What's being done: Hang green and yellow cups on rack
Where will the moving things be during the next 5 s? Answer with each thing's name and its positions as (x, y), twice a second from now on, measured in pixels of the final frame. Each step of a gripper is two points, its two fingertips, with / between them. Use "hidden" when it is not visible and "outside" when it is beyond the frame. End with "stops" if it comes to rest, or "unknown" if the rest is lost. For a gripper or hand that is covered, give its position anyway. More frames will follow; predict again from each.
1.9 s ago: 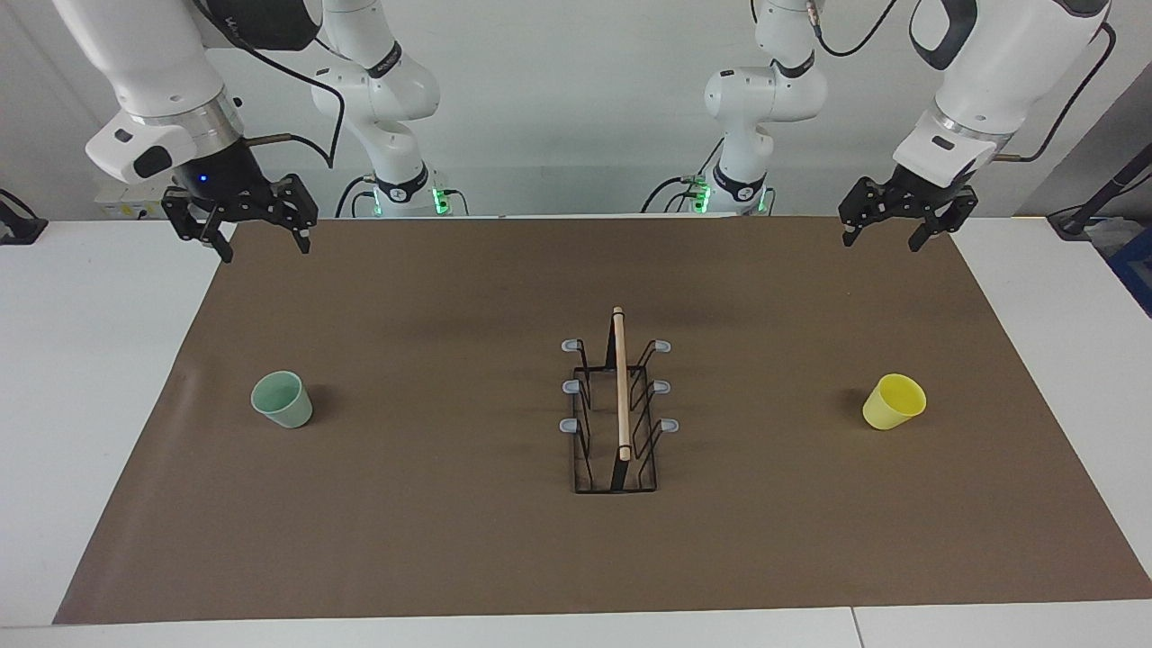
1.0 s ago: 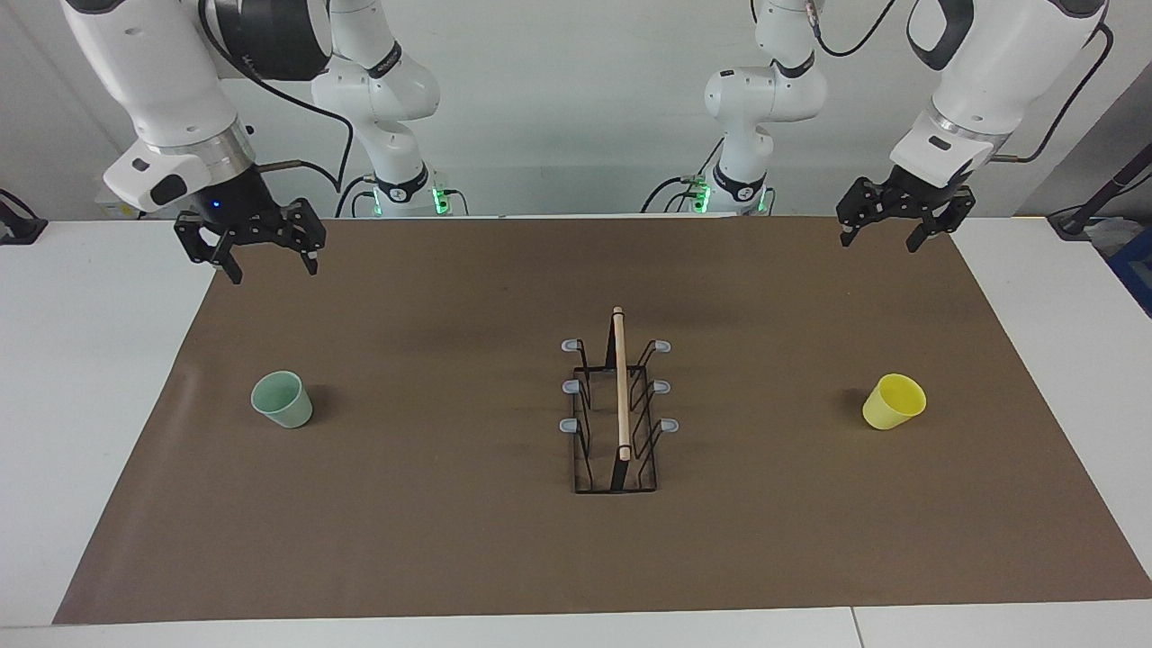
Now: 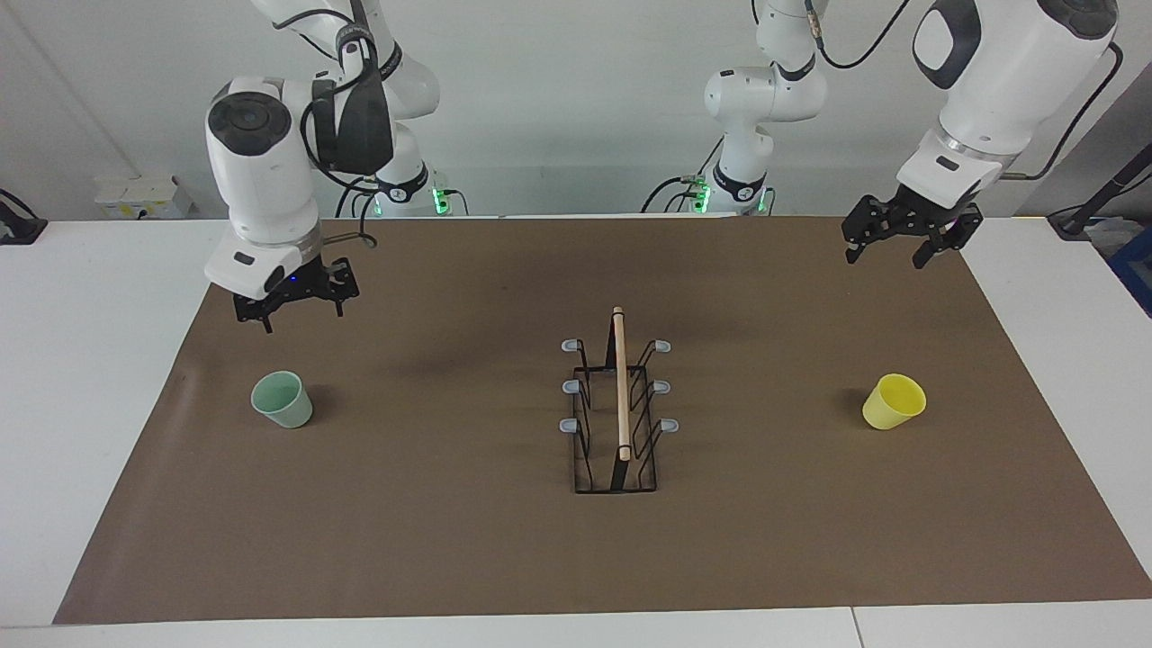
robot's left gripper: (859, 273)/(921, 276) (901, 334)/(954, 327) (919, 374)/(948, 346) (936, 430)/(945, 389) (959, 452)/(947, 407) (938, 438)/(917, 395) (915, 416)/(883, 375) (916, 424)/(877, 387) (910, 435)/(870, 397) (897, 438)/(863, 405) (917, 449)/(886, 425)
robot's right gripper: (271, 339)/(333, 321) (266, 351)/(317, 323) (259, 363)/(284, 320) (291, 386)/(301, 340) (321, 413)/(320, 368) (327, 424)/(323, 380) (319, 426)/(311, 383) (300, 422)/(296, 380) (289, 428)/(283, 387) (279, 433)/(274, 394) (275, 429)/(271, 403)

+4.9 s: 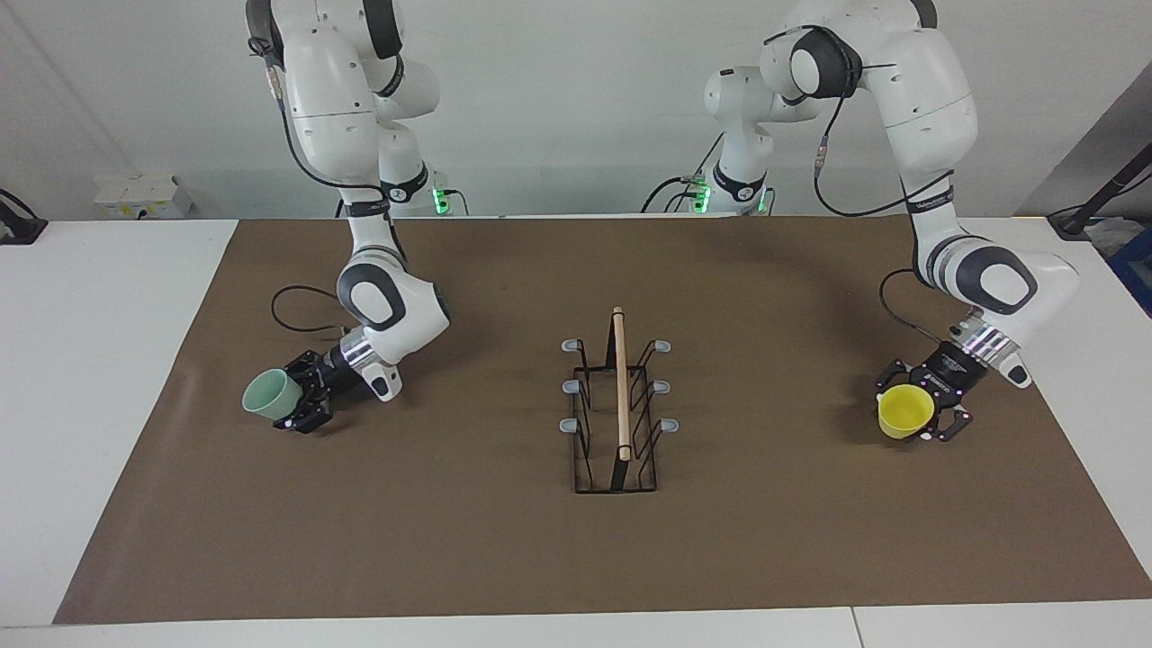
green cup: (274, 394) (277, 394) (276, 379) (308, 360) (340, 352) (373, 343) (402, 332) (415, 324) (508, 305) (546, 312) (553, 327)
yellow cup: (905, 412) (927, 433) (970, 422) (940, 378) (912, 350) (873, 328) (803, 329) (750, 333) (709, 338) (698, 342) (704, 357)
robot's left gripper: (905, 443)/(877, 418) (946, 467)/(912, 444) (995, 461)/(963, 437) (956, 424)/(950, 404) (904, 367)/(920, 363) (842, 351)/(864, 358) (778, 348)/(797, 366) (715, 355)/(736, 374) (700, 356)/(724, 374) (689, 361)/(717, 372) (699, 381)/(727, 391)
robot's right gripper: (274, 429)/(271, 402) (280, 426)/(278, 400) (278, 413)/(285, 387) (310, 391)/(324, 365) (356, 379)/(372, 353) (392, 363)/(412, 335) (411, 364)/(431, 333) (427, 346)/(450, 316) (513, 330)/(537, 301) (551, 333)/(574, 306) (559, 347)/(583, 321)

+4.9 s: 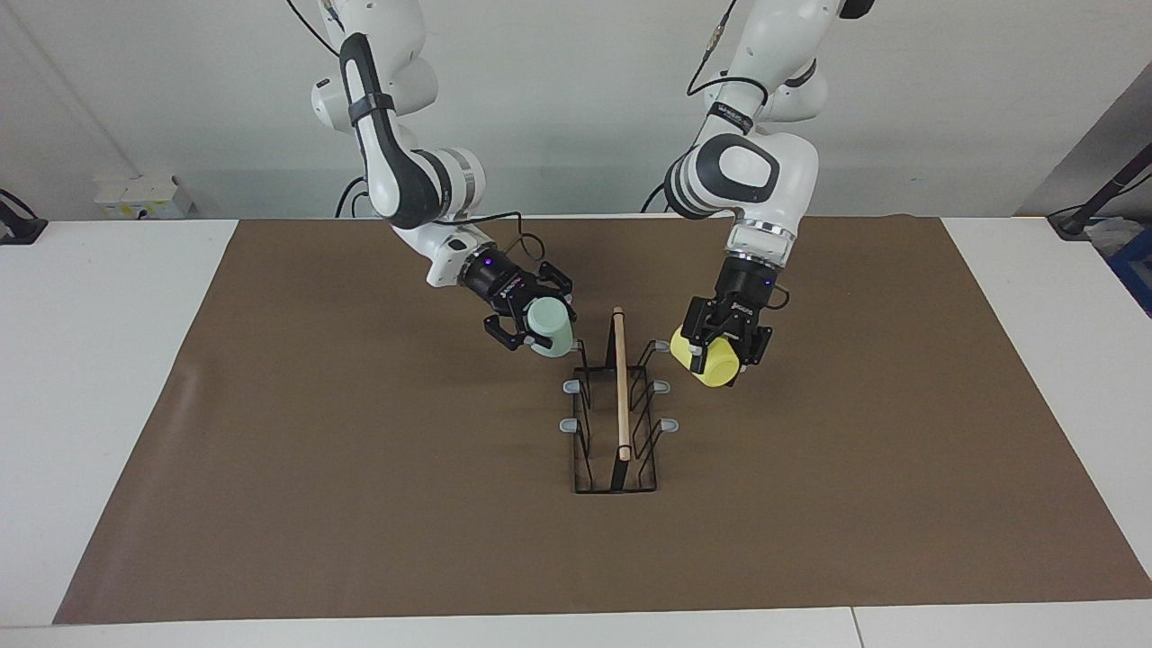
green cup: (551, 326) (563, 335) (576, 343) (582, 350) (583, 355) (579, 358) stops
yellow cup: (706, 356) (698, 357) (689, 358) (678, 353) (664, 344) (656, 338) (653, 350) stops
robot's left gripper: (699, 377)/(727, 386) (693, 391)/(721, 400) (681, 385)/(710, 393) (672, 375)/(702, 379) (663, 367)/(689, 371) (663, 352)/(687, 355) (667, 350)/(682, 352) (667, 349)/(686, 351) (694, 355)/(727, 362) (719, 367)/(753, 376) (727, 370)/(766, 379)
robot's right gripper: (556, 348)/(579, 322) (574, 343)/(596, 317) (587, 359)/(607, 333) (591, 369)/(611, 343) (590, 374)/(610, 347) (579, 380)/(610, 341) (575, 381)/(606, 342) (564, 384)/(595, 347) (550, 387)/(583, 352) (538, 385)/(572, 352) (516, 375)/(553, 345)

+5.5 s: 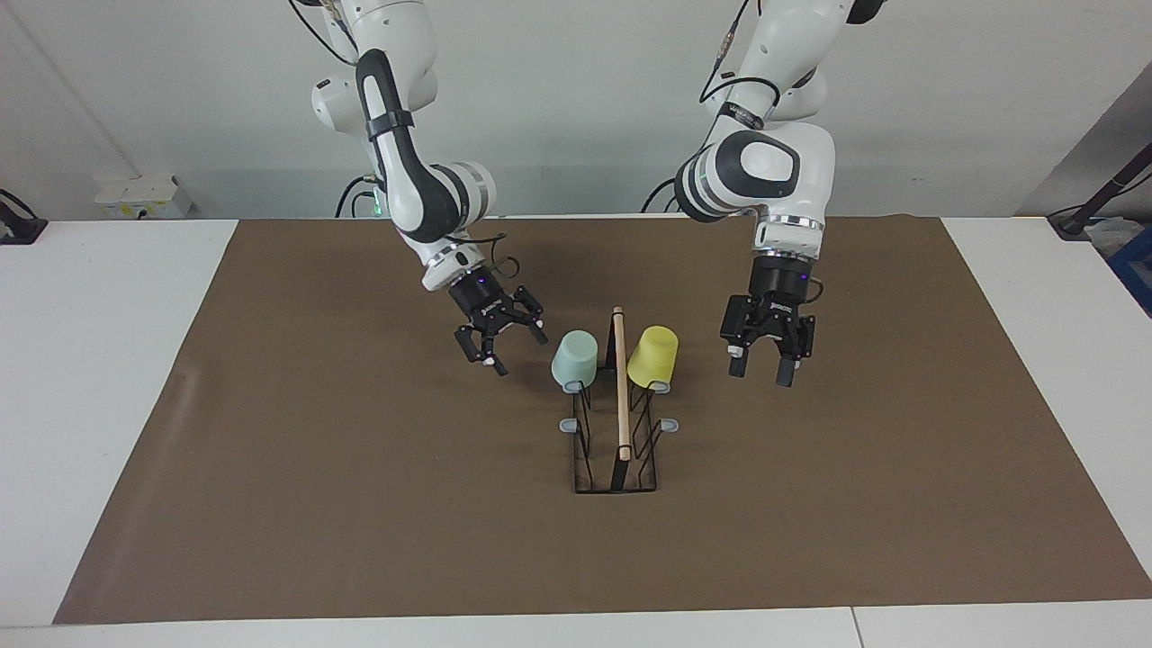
robot's left gripper: (748, 379)/(791, 387) (773, 392)/(822, 401) (815, 402)/(875, 411) (834, 408)/(900, 422) (829, 398)/(893, 420) (813, 380)/(874, 402) (808, 343)/(869, 358) (810, 306)/(870, 314) (840, 262)/(903, 270) (844, 252)/(908, 260) (831, 252)/(892, 258)
robot's right gripper: (501, 378)/(536, 349) (461, 395)/(491, 369) (413, 409)/(432, 386) (337, 400)/(347, 368) (327, 366)/(344, 322) (315, 341)/(345, 293) (309, 326)/(354, 289) (275, 276)/(330, 251) (256, 243)/(317, 224) (230, 249)/(296, 238) (244, 259)/(313, 253)

